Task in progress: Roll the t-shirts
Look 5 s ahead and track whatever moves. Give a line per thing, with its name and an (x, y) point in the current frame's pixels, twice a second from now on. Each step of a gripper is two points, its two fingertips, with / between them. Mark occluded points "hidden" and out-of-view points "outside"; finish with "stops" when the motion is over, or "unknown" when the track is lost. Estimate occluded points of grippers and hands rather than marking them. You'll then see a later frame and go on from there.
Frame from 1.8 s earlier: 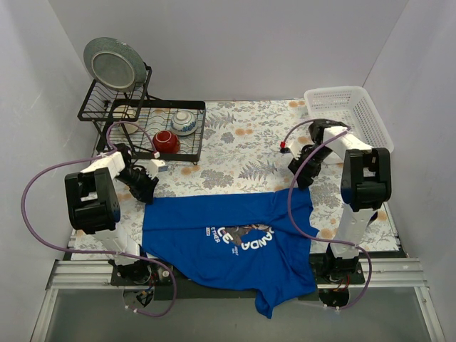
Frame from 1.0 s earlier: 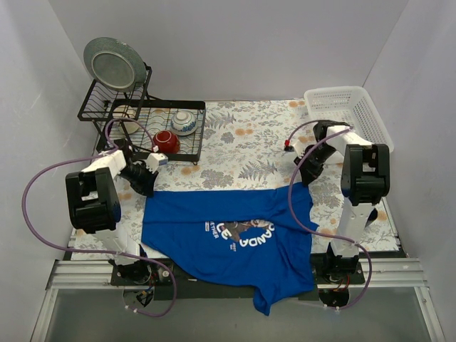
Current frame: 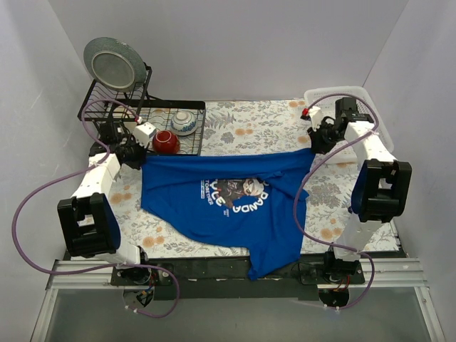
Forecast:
blue t-shirt: (234, 202) (235, 164) (233, 146) (235, 155) (237, 202) (235, 214) (236, 205) (237, 201) stops
robot's left gripper: (144, 160)/(146, 161) (127, 130)/(129, 131) (110, 97)/(113, 98) (89, 110)/(92, 111) (87, 129)/(91, 130) (153, 171)/(155, 172) (152, 162)/(154, 163) (138, 150)/(156, 157) (148, 176)/(161, 188) (153, 179)/(159, 188) (154, 184)/(156, 187)
robot's right gripper: (313, 150)/(313, 150) (324, 124)/(324, 124) (347, 87)/(347, 87) (378, 120)/(378, 120) (390, 144)/(390, 144) (314, 164)/(314, 164) (305, 138)/(305, 138) (299, 137)/(308, 131) (299, 170)/(307, 160) (296, 175)/(301, 165) (294, 174)/(299, 164)

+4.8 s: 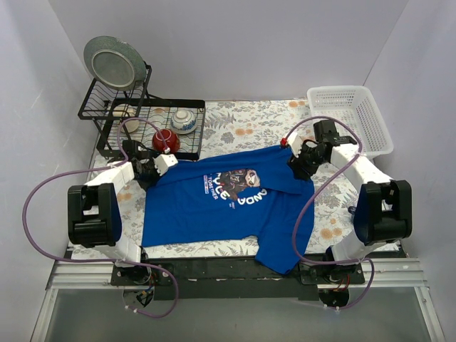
robot's left gripper: (155, 183)/(156, 185) (154, 180)/(157, 184) (157, 185)/(158, 186) (156, 185)/(157, 186) (155, 182)/(156, 184) (154, 182)/(155, 184) (151, 177)/(156, 184) (150, 172)/(155, 180) (152, 176)/(157, 185) (156, 183)/(158, 188) (155, 183)/(155, 185)
robot's right gripper: (295, 177)/(300, 167) (294, 172)/(298, 162) (294, 176)/(298, 167) (299, 189)/(301, 177) (297, 195)/(297, 183) (298, 194)/(297, 185) (298, 190)/(298, 188) (297, 188)/(297, 188) (295, 178)/(295, 178) (296, 179)/(296, 179) (301, 179)/(301, 179)

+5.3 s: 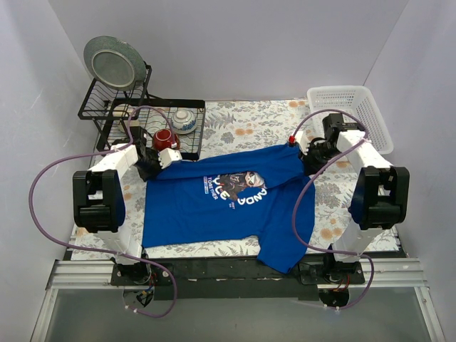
white plastic basket: (350, 121) (350, 121) (350, 121) (350, 121) (350, 122) (350, 115) (349, 110) (348, 113) (347, 115) stops
robot's left gripper: (154, 178)/(154, 180) (150, 182)/(151, 184) (149, 184)/(149, 186) (149, 180)/(151, 187) (154, 168)/(159, 174) (151, 171)/(158, 176) (148, 172)/(154, 176) (147, 173)/(154, 177) (145, 172)/(153, 177) (145, 165)/(156, 172) (179, 188)/(186, 198)
robot's right gripper: (304, 174)/(304, 174) (305, 178)/(305, 178) (307, 189)/(307, 189) (300, 178)/(302, 175) (301, 154)/(303, 152) (297, 152)/(299, 150) (298, 152)/(300, 151) (295, 157)/(297, 155) (297, 149)/(298, 147) (291, 144)/(295, 139) (295, 181)/(297, 175)

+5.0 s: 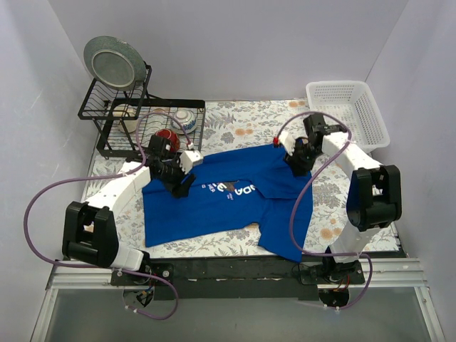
robot's left gripper: (180, 184)/(187, 195) (159, 212)/(165, 223) (151, 200)/(157, 212) (148, 197)/(156, 208) (140, 192)/(150, 201) (145, 188)/(156, 199) (149, 179)/(153, 181) (147, 177)/(151, 180) (140, 157)/(155, 169) (151, 169)/(165, 181) (149, 182)/(163, 193)
robot's right gripper: (294, 176)/(297, 170) (306, 193)/(307, 187) (305, 169)/(307, 164) (301, 171)/(303, 167) (304, 168)/(306, 164) (302, 172)/(304, 166) (291, 144)/(292, 141) (284, 151)/(284, 149) (288, 160)/(290, 152) (303, 223)/(296, 214) (301, 254)/(291, 247)

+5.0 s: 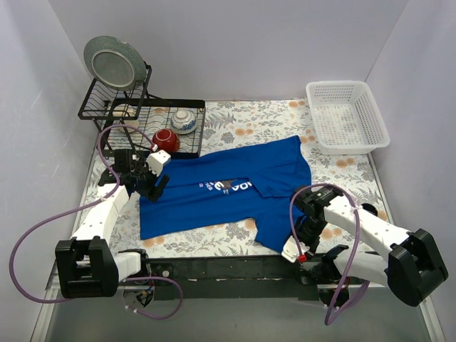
blue t-shirt: (234, 192) (234, 192) (234, 192) (234, 192) (233, 192) (233, 192) (232, 190) (231, 188) (229, 184) (231, 178) (230, 177)
robot's left gripper: (148, 182)/(162, 193) (146, 184)/(160, 195) (144, 183)/(159, 194) (149, 190)/(160, 204) (147, 220)/(150, 235) (142, 235)/(142, 248) (143, 235)/(143, 239) (143, 232)/(143, 234) (144, 213)/(145, 215) (143, 198)/(144, 200) (141, 190)/(142, 191)
robot's right gripper: (301, 255)/(291, 248) (296, 256)/(288, 250) (297, 256)/(289, 252) (292, 254)/(292, 254) (286, 239)/(286, 239) (286, 239)/(286, 239) (285, 239)/(285, 239) (290, 224)/(290, 224) (301, 185)/(301, 185) (306, 166)/(306, 166) (298, 154)/(298, 154)

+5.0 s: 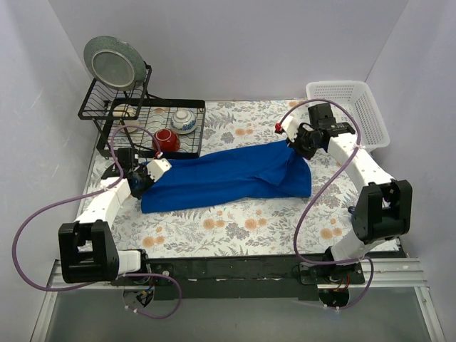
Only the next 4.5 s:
robot's left gripper: (141, 190)/(142, 191) (140, 185)/(141, 186) (133, 177)/(141, 185) (140, 168)/(148, 175) (148, 198)/(152, 202) (146, 203)/(149, 206) (144, 203)/(146, 205) (137, 209)/(142, 217) (142, 167)/(151, 175) (217, 158)/(223, 169)
robot's right gripper: (297, 153)/(297, 153) (292, 148)/(292, 148) (287, 142)/(290, 136) (308, 169)/(314, 162) (306, 182)/(311, 175) (304, 187)/(308, 182) (311, 194)/(311, 194) (315, 202)/(317, 200) (308, 166)/(311, 160) (297, 149)/(301, 144)

